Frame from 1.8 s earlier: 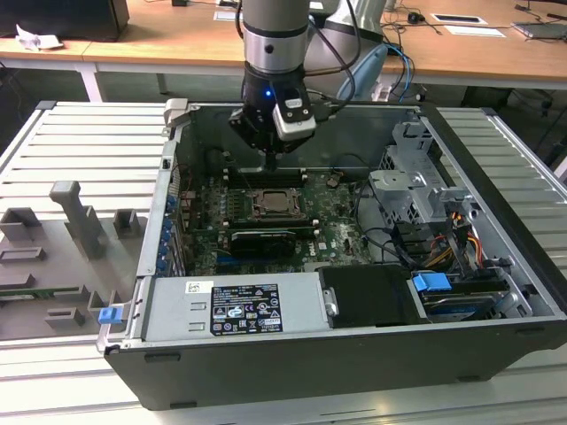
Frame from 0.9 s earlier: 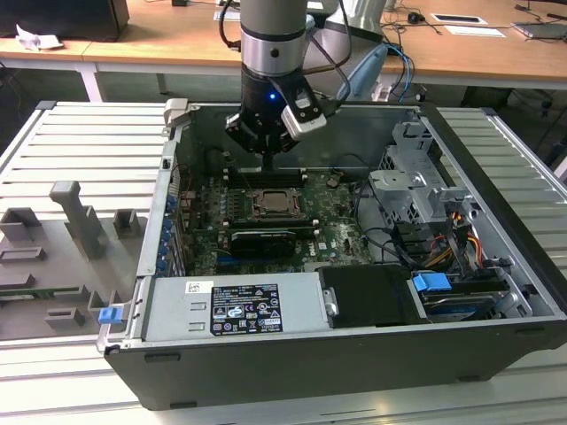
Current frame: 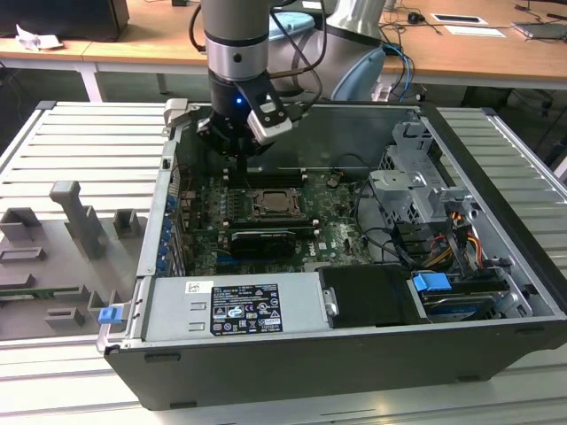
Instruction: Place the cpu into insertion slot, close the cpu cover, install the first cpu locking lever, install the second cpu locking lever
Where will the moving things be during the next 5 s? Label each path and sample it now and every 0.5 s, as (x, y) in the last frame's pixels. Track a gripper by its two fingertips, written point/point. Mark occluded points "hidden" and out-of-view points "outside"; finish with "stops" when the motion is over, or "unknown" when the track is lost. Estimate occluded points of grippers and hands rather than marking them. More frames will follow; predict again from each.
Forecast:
first metal CPU locking lever: (245, 180) (245, 180) (245, 180) (245, 180) (254, 179) (268, 181) stops
gripper: (242, 176)/(242, 176) (235, 176)/(235, 176) (229, 175)/(229, 175) (229, 172)/(229, 172) (243, 172)/(242, 172) (258, 171)/(258, 171) (258, 173)/(258, 173) stops

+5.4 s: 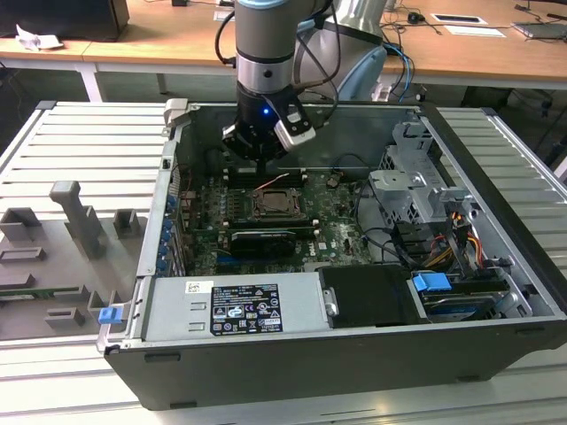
gripper: (260, 178)/(260, 178) (261, 178)/(260, 178) (261, 179)/(260, 179) (263, 179)/(263, 179) (267, 179)/(267, 179) (270, 179)/(269, 179) (273, 180)/(272, 180) (274, 181)/(273, 181) (275, 181)/(275, 181) (280, 183)/(280, 183) (282, 185)/(282, 185)

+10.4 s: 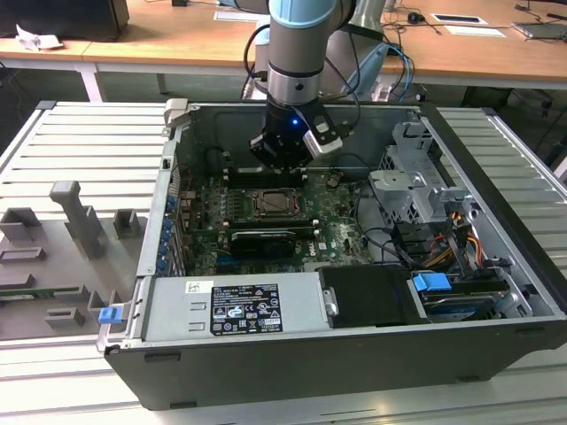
gripper: (283, 185)/(283, 185) (283, 186)/(283, 186) (284, 187)/(283, 187) (284, 188)/(284, 188) (284, 191)/(284, 191) (284, 193)/(284, 193) (285, 193)/(285, 193) (285, 197)/(285, 197) stops

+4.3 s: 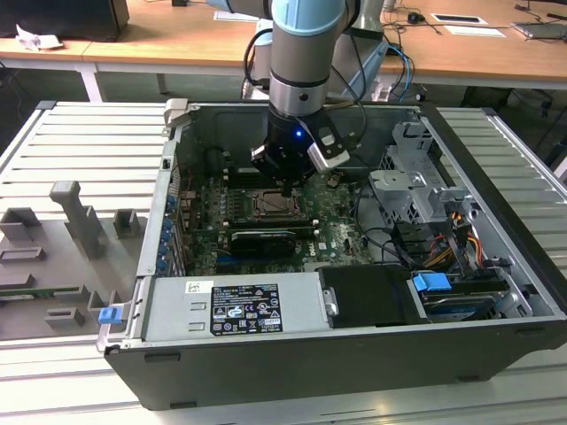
gripper: (286, 197)/(286, 197) (286, 200)/(286, 200) (287, 197)/(286, 197) (288, 194)/(287, 194) (288, 199)/(288, 199) (289, 204)/(289, 204) (289, 207)/(289, 207) (290, 210)/(290, 210) (290, 213)/(290, 213) (285, 212)/(285, 212) (275, 213)/(274, 213)

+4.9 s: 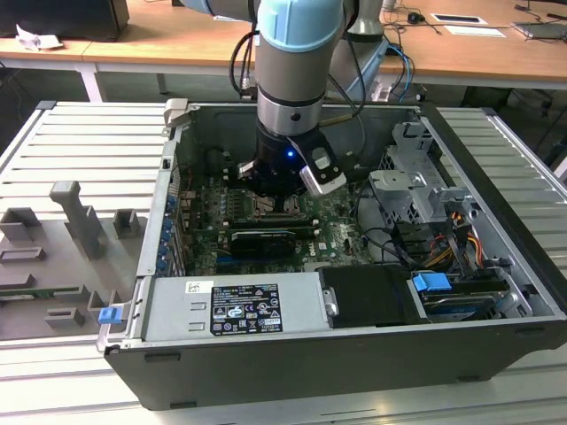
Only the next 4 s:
gripper: (277, 213)/(276, 213) (270, 216)/(269, 216) (265, 219)/(265, 219) (263, 219)/(262, 219) (260, 217)/(260, 217) (255, 218)/(254, 218) stops

